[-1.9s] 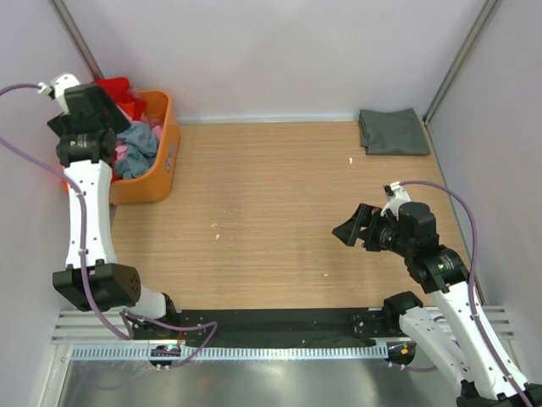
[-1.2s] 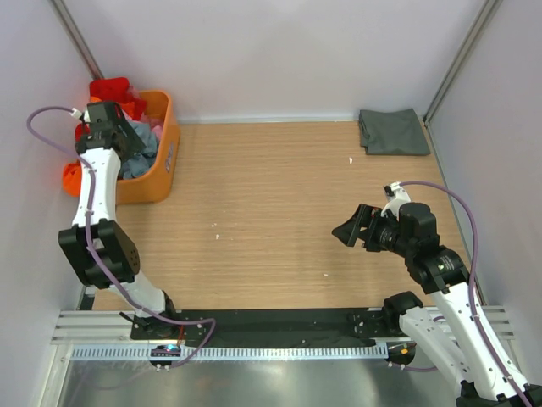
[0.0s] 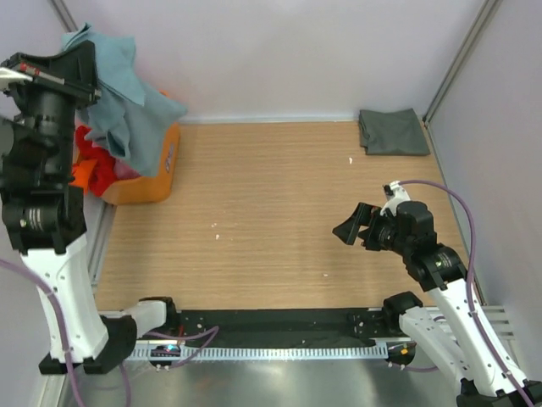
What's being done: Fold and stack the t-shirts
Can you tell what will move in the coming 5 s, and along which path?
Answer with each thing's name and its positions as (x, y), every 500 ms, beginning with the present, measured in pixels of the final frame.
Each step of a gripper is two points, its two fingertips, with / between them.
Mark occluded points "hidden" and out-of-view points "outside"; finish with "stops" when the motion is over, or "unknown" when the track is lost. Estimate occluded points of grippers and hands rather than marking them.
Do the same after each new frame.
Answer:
blue-grey t-shirt: (126, 103) (231, 218) (235, 217) (235, 217) (235, 217) (236, 217) (275, 225) stops
robot's left gripper: (94, 39)/(94, 39) (272, 154)/(300, 155) (192, 174)/(226, 174) (164, 224)/(198, 219) (143, 229)/(176, 218) (141, 229)/(175, 218) (146, 229)/(179, 219) (181, 234)/(210, 230) (180, 239)/(207, 232) (164, 227)/(195, 221) (163, 227)/(194, 221)
robot's right gripper: (334, 229)/(358, 233) (351, 211)/(378, 219) (306, 237)/(332, 239) (225, 234)/(247, 227) (221, 252)/(229, 249) (268, 239)/(268, 239) (324, 237)/(355, 241) (312, 273)/(342, 276) (309, 271)/(335, 274) (319, 168)/(343, 177) (299, 155)/(318, 162)

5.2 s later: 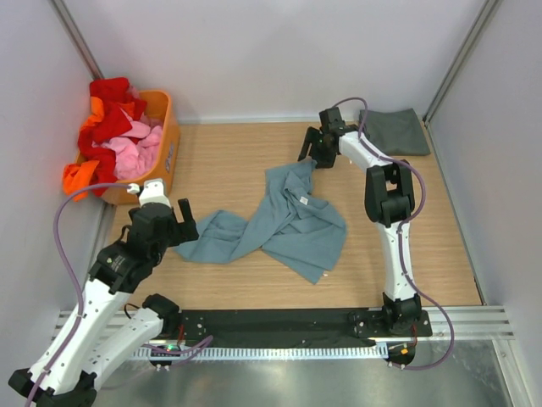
blue-grey t-shirt: (275, 225) (277, 225) (291, 227) (296, 233) (296, 233) (296, 233) (296, 231) (301, 217) (350, 232) (380, 250) (378, 252)
robot's left gripper: (163, 227)/(194, 221) (166, 226)/(190, 221) (184, 247)/(205, 240) (204, 242)/(220, 239) (199, 241)/(210, 241) (204, 242)/(204, 242) (203, 225)/(203, 225) (168, 176)/(169, 176) (163, 183)/(169, 184) (272, 258)/(289, 268) (324, 270)/(336, 279)
robot's right gripper: (299, 160)/(315, 167) (306, 166)/(306, 166) (369, 156)/(369, 156) (358, 171)/(358, 171) (358, 171)/(358, 171) (358, 172)/(358, 172) (358, 173)/(358, 173) (388, 119)/(388, 119) (477, 148)/(477, 148) (426, 156)/(426, 156) (426, 164)/(426, 164)

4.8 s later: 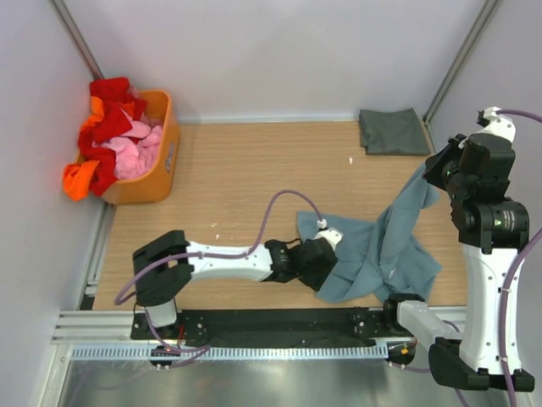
blue-grey t-shirt: (379, 252) (378, 252) (378, 252) (378, 252) (377, 251) (364, 237) (335, 237) (300, 231) (283, 209) (276, 196) (276, 195)
robot's left gripper: (311, 272)/(323, 281) (332, 273)/(343, 282) (327, 274)/(341, 285) (327, 280)/(334, 286) (331, 276)/(331, 276) (299, 230)/(299, 230) (197, 192)/(198, 192) (186, 159)/(186, 159) (173, 158)/(200, 149) (198, 166)/(227, 158) (198, 217)/(225, 208)
robot's right gripper: (431, 160)/(431, 160) (422, 164)/(422, 164) (422, 164)/(422, 164) (420, 165)/(420, 165) (419, 167)/(419, 167) (429, 160)/(429, 160) (479, 178)/(479, 178) (478, 92)/(478, 92) (332, 106)/(354, 111) (329, 108)/(358, 109) (313, 193)/(336, 200)

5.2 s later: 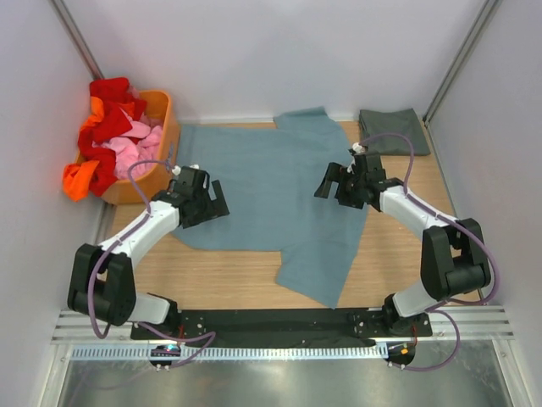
blue-grey t-shirt: (276, 195) (290, 197) (307, 198) stops
robot's left gripper: (200, 222)/(226, 213) (214, 230)/(241, 224) (245, 233)/(273, 231) (197, 241)/(226, 231) (191, 250)/(216, 237) (208, 239)/(218, 233) (214, 217)/(215, 216) (187, 231)/(217, 224) (185, 259)/(204, 248) (187, 252)/(201, 242) (198, 238)/(198, 238)
robot's right gripper: (317, 194)/(340, 202) (347, 207)/(369, 222) (376, 218)/(396, 238) (355, 196)/(380, 210) (337, 210)/(362, 220) (334, 212)/(360, 222) (335, 213)/(360, 222) (335, 208)/(361, 218) (336, 210)/(362, 219) (335, 214)/(360, 224) (334, 233)/(363, 241)

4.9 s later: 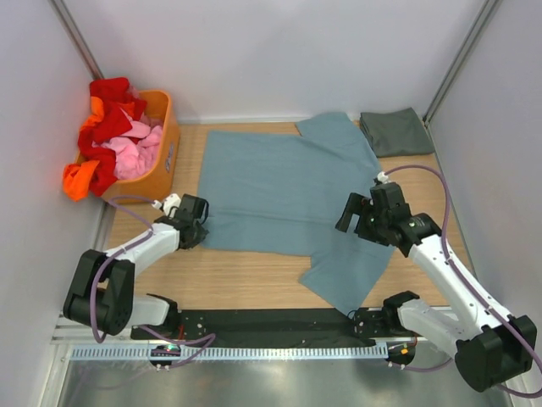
blue-grey t-shirt: (305, 200) (305, 200) (303, 201) (301, 203) (297, 202) (289, 195) (288, 189) (290, 188) stops
robot's left gripper: (197, 239)/(197, 239) (200, 238)/(201, 238) (197, 245)/(197, 245) (195, 249)/(196, 249) (198, 255)/(198, 255) (196, 234)/(196, 234) (191, 230)/(191, 230) (190, 220)/(190, 220) (191, 210)/(191, 209) (192, 205)/(193, 204) (173, 205)/(198, 196)
robot's right gripper: (337, 226)/(364, 236) (338, 297)/(358, 298) (330, 307)/(351, 308) (344, 308)/(344, 308) (345, 301)/(345, 301) (336, 256)/(337, 256) (359, 214)/(360, 214) (356, 201)/(356, 201) (360, 193)/(360, 193) (362, 188)/(363, 188) (358, 179)/(359, 179)

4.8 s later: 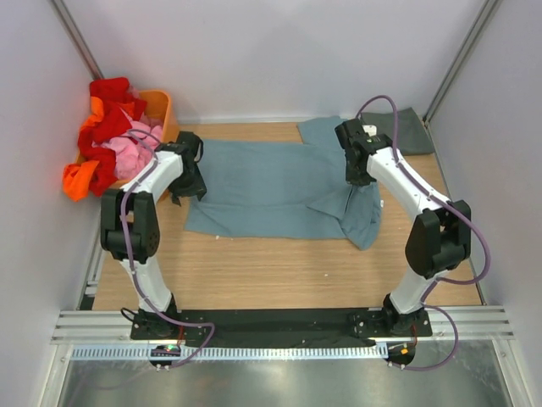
blue-grey t-shirt: (290, 185) (290, 184) (290, 184) (290, 184) (290, 184) (290, 184) (290, 184) (290, 184) (288, 189) (283, 199) (282, 200)
robot's left gripper: (181, 205)/(198, 199) (174, 223)/(197, 213) (180, 237)/(200, 226) (182, 243)/(199, 231) (182, 244)/(199, 232) (179, 246)/(200, 231) (180, 241)/(199, 225) (192, 225)/(193, 224) (185, 222)/(185, 222) (173, 250)/(185, 239) (170, 230)/(193, 215)
robot's right gripper: (362, 184)/(362, 184) (356, 174)/(359, 174) (350, 175)/(378, 174) (372, 224)/(387, 237) (375, 234)/(381, 242) (369, 235)/(375, 245) (366, 233)/(372, 241) (368, 237)/(368, 238) (383, 239)/(383, 240) (388, 233)/(396, 249) (387, 219)/(395, 231)

